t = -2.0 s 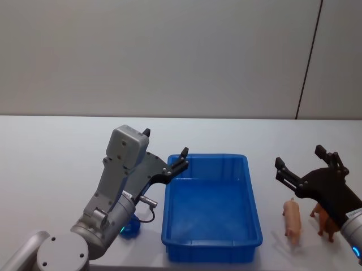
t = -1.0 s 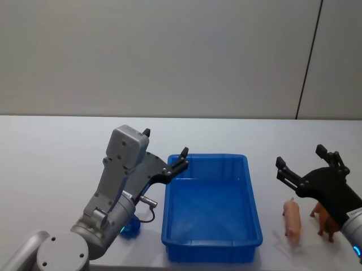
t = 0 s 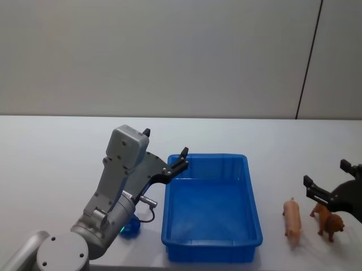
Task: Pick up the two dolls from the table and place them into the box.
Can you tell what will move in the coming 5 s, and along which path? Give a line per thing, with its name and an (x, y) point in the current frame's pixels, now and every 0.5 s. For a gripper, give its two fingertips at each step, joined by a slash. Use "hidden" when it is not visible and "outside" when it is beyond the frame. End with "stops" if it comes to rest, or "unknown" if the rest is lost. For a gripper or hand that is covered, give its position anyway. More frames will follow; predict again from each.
brown toy lion: (328, 220) (328, 220) (328, 220) (328, 220) (328, 208) (328, 196) (307, 165) (258, 171) (228, 195) (204, 224) (204, 224)
robot's right gripper: (304, 182)/(338, 166) (314, 199)/(347, 181) (319, 216)/(350, 197) (316, 229)/(344, 209) (318, 226)/(333, 216) (319, 208)/(332, 200) (299, 174)/(313, 166) (250, 178)/(263, 169) (218, 193)/(242, 174) (233, 194)/(264, 172) (265, 204)/(296, 184)

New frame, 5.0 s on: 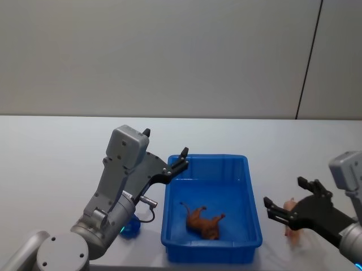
pink toy pig: (292, 221) (292, 221) (292, 221) (290, 218) (289, 201) (277, 175) (243, 181) (231, 224) stops
robot's left gripper: (146, 131)/(182, 148) (146, 131)/(182, 148) (146, 131)/(182, 148) (146, 131)/(182, 148) (146, 131)/(182, 148) (146, 131)/(182, 148) (146, 131)/(182, 148) (146, 131)/(182, 148) (146, 131)/(182, 148) (145, 134)/(181, 152) (126, 157)/(163, 173)
robot's right gripper: (265, 204)/(296, 184) (279, 222)/(310, 203) (275, 238)/(305, 220) (277, 232)/(296, 222) (285, 213)/(297, 208) (273, 183)/(285, 178) (232, 186)/(247, 178) (211, 197)/(239, 180) (235, 188)/(266, 170) (252, 184)/(283, 166) (257, 182)/(288, 164)

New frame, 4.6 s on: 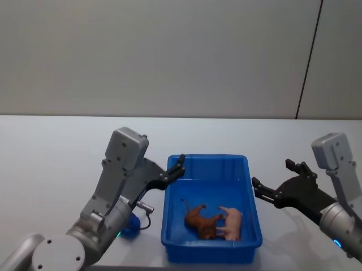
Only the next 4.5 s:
small round blue toy: (130, 225) (130, 225) (130, 225) (130, 225) (130, 225) (130, 225) (130, 217) (142, 190) (170, 155) (197, 184)
robot's left gripper: (143, 137)/(179, 155) (121, 163)/(158, 179) (108, 183)/(144, 198) (107, 196)/(140, 213) (112, 203)/(143, 220) (119, 212)/(141, 224) (122, 212)/(136, 220) (130, 178)/(142, 185) (161, 137)/(176, 149) (182, 118)/(207, 142)

